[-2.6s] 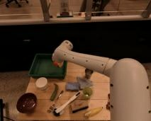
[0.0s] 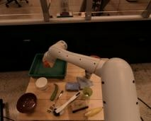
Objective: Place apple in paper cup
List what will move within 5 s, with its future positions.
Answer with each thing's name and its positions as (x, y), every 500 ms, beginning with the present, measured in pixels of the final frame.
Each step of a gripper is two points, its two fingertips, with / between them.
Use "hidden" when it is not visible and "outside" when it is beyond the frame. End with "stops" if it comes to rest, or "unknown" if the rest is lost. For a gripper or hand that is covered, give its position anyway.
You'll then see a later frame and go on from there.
red apple: (47, 64) (43, 68) (39, 71) (39, 74) (39, 77) (38, 79) (41, 82) stops
robot's right gripper: (45, 63)/(44, 63) (41, 67)/(40, 67) (37, 71)/(36, 70) (35, 76)/(33, 76) (39, 80)/(31, 77) (45, 82)/(28, 75) (46, 83)/(29, 75) (47, 81)/(30, 74) (49, 80)/(33, 72) (50, 78)/(34, 71) (50, 79)/(34, 71)

